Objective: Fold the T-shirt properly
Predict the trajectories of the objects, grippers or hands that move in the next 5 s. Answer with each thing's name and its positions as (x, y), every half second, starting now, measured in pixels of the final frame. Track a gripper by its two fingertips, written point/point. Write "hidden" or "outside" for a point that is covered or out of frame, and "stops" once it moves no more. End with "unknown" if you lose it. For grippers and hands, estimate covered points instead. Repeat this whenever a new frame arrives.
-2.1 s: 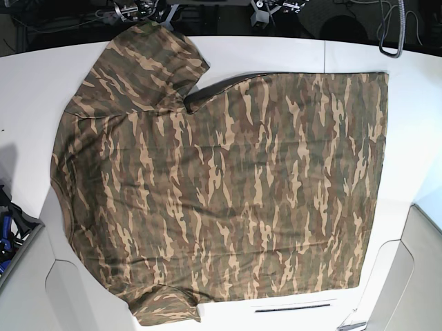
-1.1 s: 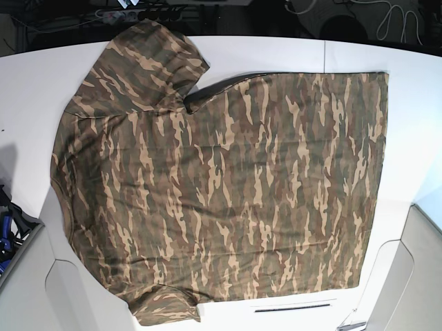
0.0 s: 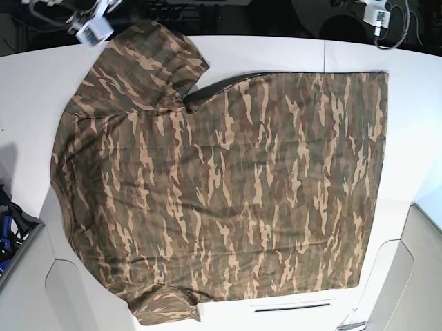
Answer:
camouflage T-shirt: (214, 179) (214, 179) (214, 179) (214, 179) (215, 180) (216, 181) (217, 181) (217, 181) (217, 181) (216, 181) (216, 194)
robot's left gripper: (330, 8)/(328, 7) (358, 37)/(342, 34) (371, 65)/(346, 59) (389, 86)/(364, 81) (404, 97)/(382, 96) (431, 106)/(411, 108) (413, 95)/(393, 97) (394, 94)/(375, 95) (384, 94)/(379, 94) (384, 105)/(382, 105) (384, 124)/(382, 123)
robot's right gripper: (145, 11)/(145, 12) (76, 73)/(60, 76) (84, 59)/(67, 60) (100, 70)/(85, 70) (130, 67)/(115, 67) (130, 66)/(116, 66) (131, 66)/(116, 66) (148, 60)/(134, 60) (144, 56)/(140, 56) (135, 60)/(134, 60) (106, 106)/(106, 106)

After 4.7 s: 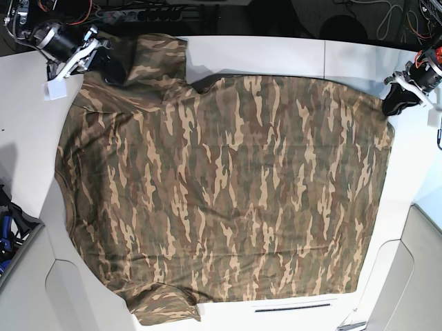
camouflage T-shirt: (215, 182) (216, 201) (215, 221) (216, 227) (218, 228) (217, 228) (217, 228) (217, 228) (217, 228) (216, 228) (215, 218)
robot's left gripper: (383, 114)/(382, 114) (390, 141)/(388, 140) (382, 172)/(381, 172) (386, 202)/(384, 202) (383, 203)/(373, 204) (400, 205)/(387, 209) (401, 180)/(385, 186) (391, 170)/(377, 177) (379, 175)/(364, 181) (368, 187)/(367, 188) (369, 187)/(367, 187)
robot's right gripper: (120, 79)/(119, 79) (101, 128)/(101, 128) (101, 178)/(100, 178) (110, 217)/(109, 216) (122, 220)/(108, 217) (100, 229)/(83, 224) (63, 193)/(49, 184) (68, 169)/(55, 159) (94, 180)/(81, 171) (90, 174)/(90, 173) (86, 166)/(86, 166)

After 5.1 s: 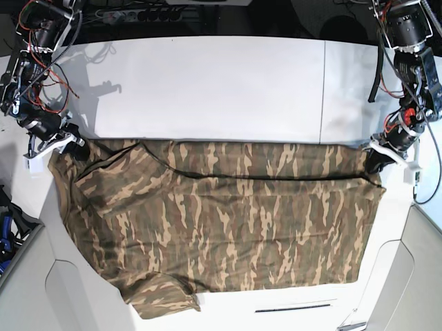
camouflage T-shirt: (215, 215) (215, 189) (215, 164) (212, 154) (210, 152) (209, 147) stops
robot's left gripper: (368, 177)/(366, 178) (379, 147)/(377, 147) (371, 111)/(369, 111) (373, 105)/(371, 105) (364, 97)/(362, 96) (371, 99)/(355, 95) (418, 105)/(403, 104) (431, 137)/(413, 137) (412, 180)/(394, 180) (398, 199)/(381, 204) (379, 195)/(362, 200)
robot's right gripper: (85, 159)/(84, 159) (81, 127)/(80, 127) (81, 98)/(80, 98) (69, 90)/(68, 90) (71, 80)/(70, 80) (76, 80)/(62, 78) (29, 92)/(15, 87) (5, 143)/outside (49, 198)/(34, 192) (62, 205)/(47, 199) (78, 205)/(63, 199)

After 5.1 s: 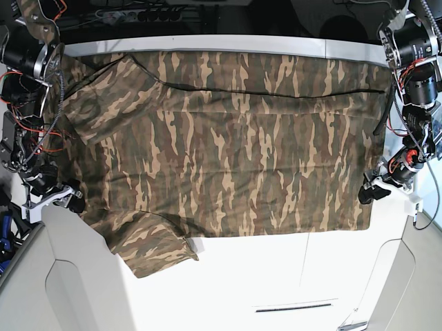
camouflage T-shirt: (209, 147) (210, 147) (210, 147) (211, 147) (211, 144) (207, 130) (202, 117) (199, 111) stops
robot's left gripper: (376, 195)/(358, 200) (383, 193)/(365, 200) (365, 198)/(347, 205) (349, 203)/(348, 204) (358, 204)/(357, 204) (366, 181)/(365, 181) (363, 145)/(362, 144) (368, 155)/(353, 148) (385, 176)/(366, 169) (384, 179)/(365, 176) (371, 163)/(354, 161)
robot's right gripper: (82, 206)/(67, 200) (87, 208)/(73, 202) (101, 209)/(86, 203) (101, 200)/(100, 200) (93, 202)/(91, 202) (81, 175)/(80, 175) (73, 136)/(72, 136) (77, 137)/(59, 139) (62, 181)/(43, 181) (71, 196)/(53, 192) (80, 198)/(64, 191)

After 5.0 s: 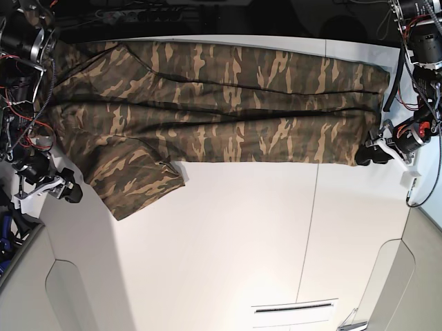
camouflage T-shirt: (198, 110) (198, 110) (199, 110) (200, 109) (202, 100) (203, 93) stops
robot's left gripper: (371, 163)/(354, 161) (360, 156)/(352, 155) (361, 160)/(360, 160) (361, 160)/(360, 160) (367, 140)/(366, 140) (366, 119)/(365, 118) (369, 121)/(366, 119) (387, 135)/(374, 128) (406, 144)/(391, 138) (409, 134)/(394, 132) (398, 120)/(383, 118)
robot's right gripper: (80, 198)/(64, 191) (120, 197)/(102, 193) (118, 192)/(118, 192) (112, 191)/(112, 191) (67, 159)/(67, 159) (66, 106)/(66, 106) (76, 85)/(75, 85) (63, 90)/(42, 90) (20, 98)/(19, 98) (51, 97)/(51, 97) (82, 95)/(82, 95)

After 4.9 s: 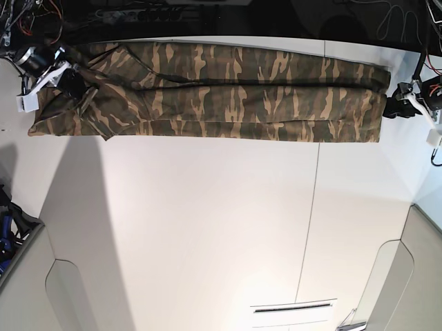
camouflage T-shirt: (204, 92) (205, 99) (206, 101) (206, 101) (206, 101) (206, 103) (213, 109) (240, 121) (225, 121) (209, 119) (204, 117)
robot's left gripper: (397, 118)/(382, 115) (399, 125)/(387, 123) (389, 113)/(376, 111) (386, 108)/(372, 106) (370, 108)/(355, 104) (364, 109)/(362, 109) (369, 128)/(366, 128) (414, 162)/(411, 161) (378, 168)/(376, 167) (306, 153)/(304, 150) (267, 153)/(248, 134)
robot's right gripper: (82, 91)/(82, 91) (82, 104)/(82, 104) (82, 105)/(82, 105) (82, 105)/(82, 105) (83, 106)/(83, 106) (83, 105)/(83, 105) (89, 112)/(78, 110) (69, 129)/(56, 128) stops

